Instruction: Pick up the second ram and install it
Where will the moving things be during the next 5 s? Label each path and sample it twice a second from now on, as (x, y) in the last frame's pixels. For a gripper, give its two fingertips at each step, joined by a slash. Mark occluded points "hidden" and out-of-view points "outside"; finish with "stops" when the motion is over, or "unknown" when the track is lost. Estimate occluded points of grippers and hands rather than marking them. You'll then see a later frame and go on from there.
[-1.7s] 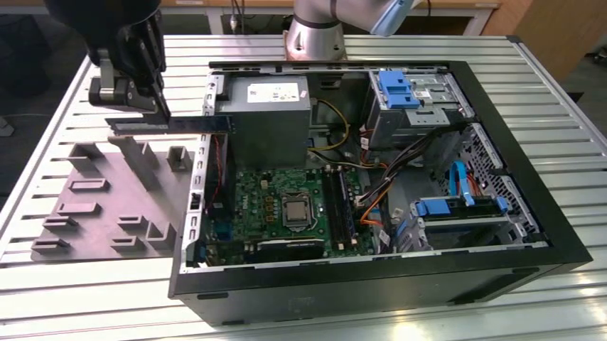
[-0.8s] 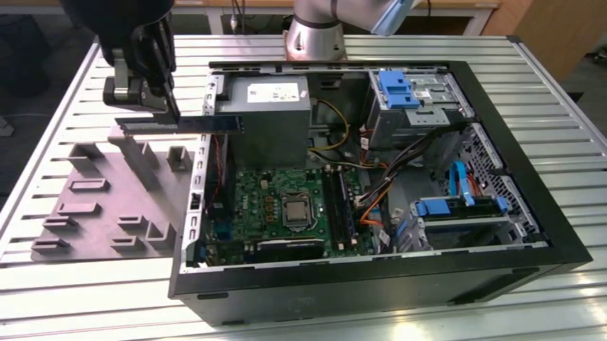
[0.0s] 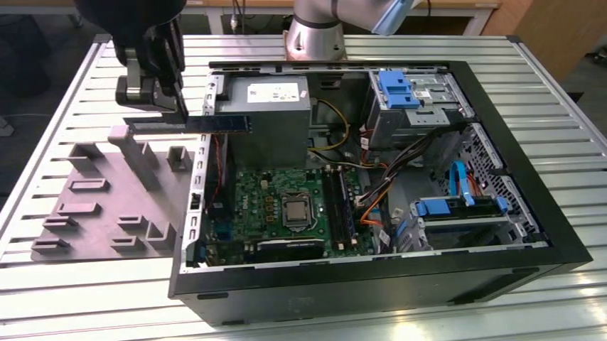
blue RAM stick: (188, 124) (194, 124) (199, 124) (205, 124) (210, 124) (216, 123) (222, 123) (230, 123) (237, 123) (244, 123) (250, 122)
gripper: (177, 125)/(177, 126) (183, 125)/(183, 126) (188, 125)/(188, 126) (193, 124)/(193, 125) (199, 124)/(199, 125) (205, 124)/(205, 125) (211, 124)/(211, 125) (219, 123)/(219, 124) (227, 123)/(227, 124) (234, 123)/(234, 124) (241, 123)/(241, 124)

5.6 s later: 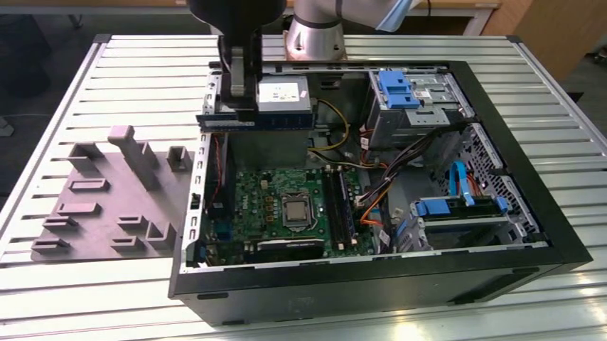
blue RAM stick: (256, 121) (263, 121) (271, 121) (277, 121) (283, 122) (287, 125) (292, 127) (297, 129) (302, 132) (303, 134) (305, 136)
gripper: (248, 122)/(248, 123) (254, 122)/(254, 123) (262, 122)/(262, 123) (269, 122)/(269, 123) (275, 121)/(275, 122) (287, 122)/(287, 123) (291, 124)/(291, 125) (292, 129)/(292, 129) (294, 132)/(294, 132) (296, 134)/(296, 135) (297, 137)/(297, 138)

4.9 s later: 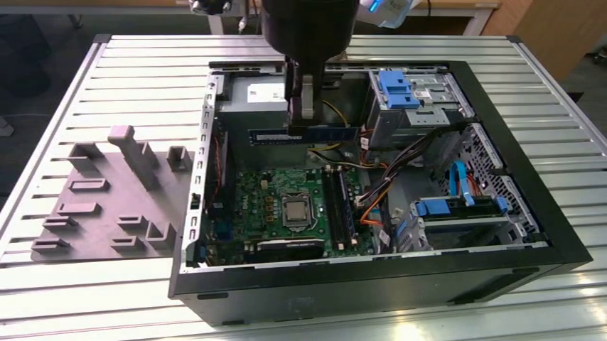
blue RAM stick: (304, 135) (306, 138) (307, 141) (308, 145) (308, 148) (308, 150) (309, 153) (309, 155) stops
gripper: (297, 136)/(297, 137) (298, 139)/(298, 140) (300, 142)/(300, 143) (300, 145)/(300, 145) (301, 148)/(301, 149) (301, 151)/(301, 152) (302, 153)/(302, 154) (302, 156)/(302, 157) (302, 158)/(303, 159) stops

